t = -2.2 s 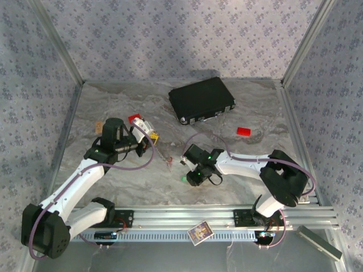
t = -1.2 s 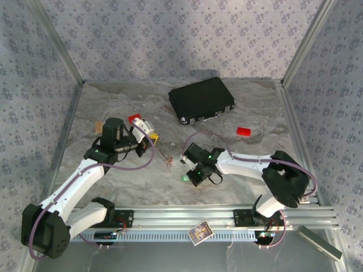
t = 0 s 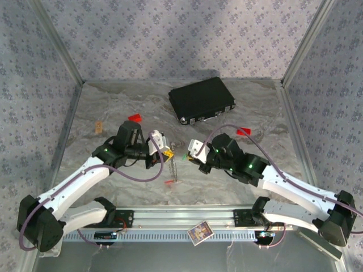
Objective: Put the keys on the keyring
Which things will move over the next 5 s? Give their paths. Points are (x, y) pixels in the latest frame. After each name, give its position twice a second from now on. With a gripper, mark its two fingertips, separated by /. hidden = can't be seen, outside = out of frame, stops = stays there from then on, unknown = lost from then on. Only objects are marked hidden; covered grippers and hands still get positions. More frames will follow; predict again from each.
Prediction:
key with green tag: (185, 157) (182, 154) (178, 151) (176, 149) (175, 150) (174, 151) hidden (174, 153) (176, 154) stops
key with red tag: (170, 184) (172, 182) (174, 181) (176, 179) (176, 177) stops
robot's right gripper: (188, 155)/(189, 155) (181, 155)/(181, 155) (178, 153)/(178, 153) (181, 150)/(181, 150) stops

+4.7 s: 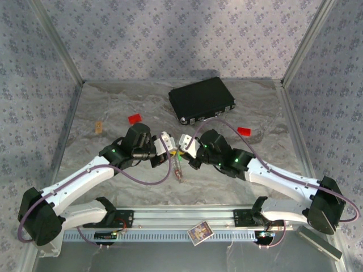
robot's right gripper: (180, 151)/(180, 151) (178, 149)/(178, 149) (180, 148)/(180, 148) (180, 149)/(180, 149) (182, 149)/(182, 149) (180, 149)/(180, 149) (181, 148)/(181, 148) (182, 148)/(183, 148) (203, 170)/(203, 170) (204, 169)/(204, 169) (200, 166)/(201, 165)

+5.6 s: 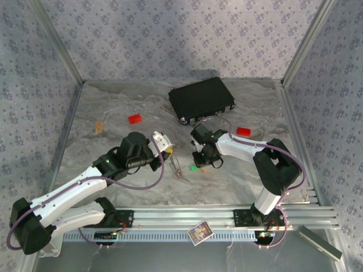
key with green tag: (196, 168) (196, 168) (197, 169) (194, 153) (186, 149) (178, 152) (175, 152) (179, 151) (178, 151) stops
robot's right gripper: (199, 164)/(201, 164) (199, 165)/(201, 165) (200, 164)/(200, 163) (195, 146)/(195, 146) (188, 147)/(188, 147) (179, 149)/(179, 149) (179, 149)/(179, 149) (183, 150)/(183, 149) (180, 149)/(180, 149) stops

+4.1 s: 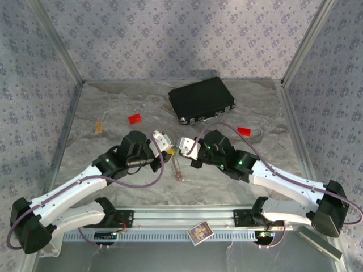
key with green tag: (177, 151) (176, 152) (176, 152) (175, 154) (179, 156) (184, 156) (181, 157) (183, 158) (181, 157) (181, 157) (184, 159)
key with red tag: (180, 177) (180, 177) (180, 177) (180, 177) (178, 177) (178, 175) (184, 183) (183, 184) (184, 182) (183, 183) (179, 181)
robot's left gripper: (173, 152)/(173, 152) (173, 152)/(173, 152) (173, 152)/(173, 152) (172, 154)/(172, 154) (173, 154)/(173, 154) (174, 153)/(174, 153) (177, 157)/(177, 157) stops
robot's right gripper: (180, 149)/(180, 149) (179, 150)/(179, 150) (179, 150)/(179, 150) (178, 153)/(178, 153) (177, 155)/(177, 154) (185, 155)/(186, 148) (185, 160)/(186, 156) (184, 159)/(185, 156) (184, 158)/(184, 155) (183, 158)/(183, 158) (186, 159)/(187, 154)

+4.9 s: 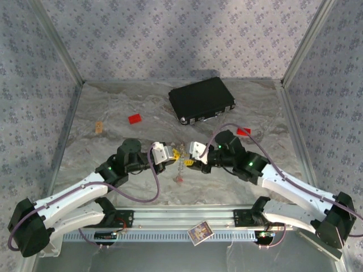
key with red tag: (179, 180) (182, 184) (186, 187) (188, 188) (188, 187) (187, 186) stops

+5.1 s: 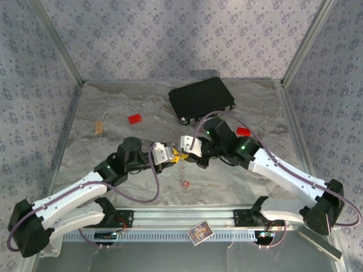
robot's right gripper: (182, 156)/(182, 156) (181, 158)/(182, 153) (191, 160)/(193, 154) (190, 163)/(192, 156) (185, 162)/(187, 154) (185, 159)/(185, 157) (183, 161)/(184, 161) (186, 161)/(187, 155) (182, 159)/(182, 157) stops

